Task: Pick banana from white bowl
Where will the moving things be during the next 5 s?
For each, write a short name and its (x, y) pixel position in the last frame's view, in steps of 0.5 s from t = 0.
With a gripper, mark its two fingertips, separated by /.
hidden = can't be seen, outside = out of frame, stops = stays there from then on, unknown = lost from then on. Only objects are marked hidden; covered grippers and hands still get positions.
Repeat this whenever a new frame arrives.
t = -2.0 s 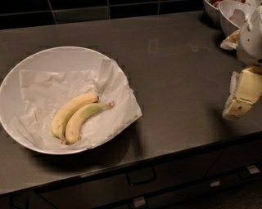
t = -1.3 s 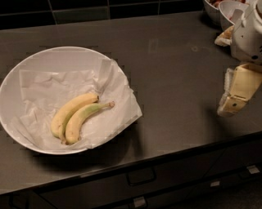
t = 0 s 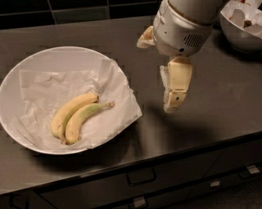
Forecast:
robot gripper: (138, 46)/(169, 111) (117, 45)/(148, 106) (95, 51)/(126, 104) (94, 70)/(113, 107) (97, 90)/(106, 108) (94, 93)/(103, 111) (91, 95)/(100, 114) (89, 95)/(98, 114) (90, 96)/(100, 115) (87, 98)/(97, 118) (83, 104)/(93, 125)

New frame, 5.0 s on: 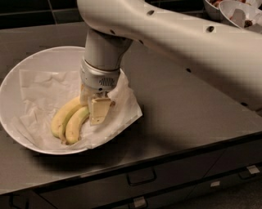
yellow banana with green neck: (83, 117) (82, 117) (82, 117) (82, 117) (82, 117) (82, 117) (82, 118) (82, 118) (82, 119) (87, 122) (87, 122)
robot gripper: (83, 104)/(93, 125) (82, 104)/(93, 124) (81, 104)/(93, 124) (81, 104)/(93, 127) (81, 104)/(94, 129) (82, 105)/(94, 128) (83, 107)/(89, 117) (84, 108)/(89, 117) (84, 108)/(89, 117) (87, 110)/(90, 114) (87, 110)/(90, 114)

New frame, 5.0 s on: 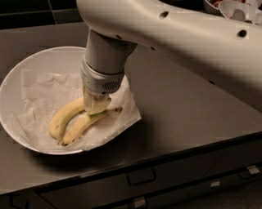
robot gripper: (87, 110)/(90, 114) (86, 107)/(92, 117) (83, 98)/(97, 125) (81, 93)/(100, 129) (83, 99)/(96, 125) (83, 99)/(96, 125) (83, 100)/(96, 126) (83, 102)/(96, 127) (82, 106)/(96, 129) (81, 110)/(93, 129) (79, 115)/(89, 127)

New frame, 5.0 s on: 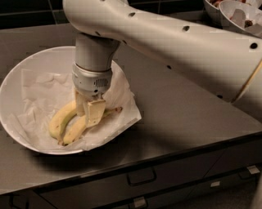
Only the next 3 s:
yellow banana with green neck: (87, 122) (86, 123) (86, 123) (92, 119) (99, 110) (103, 100) (105, 89)
robot gripper: (79, 115)/(89, 127) (80, 115)/(88, 127) (81, 115)/(89, 126) (89, 110)/(97, 123) (95, 98)/(103, 114) (98, 85)/(106, 103) (98, 73)/(107, 93)

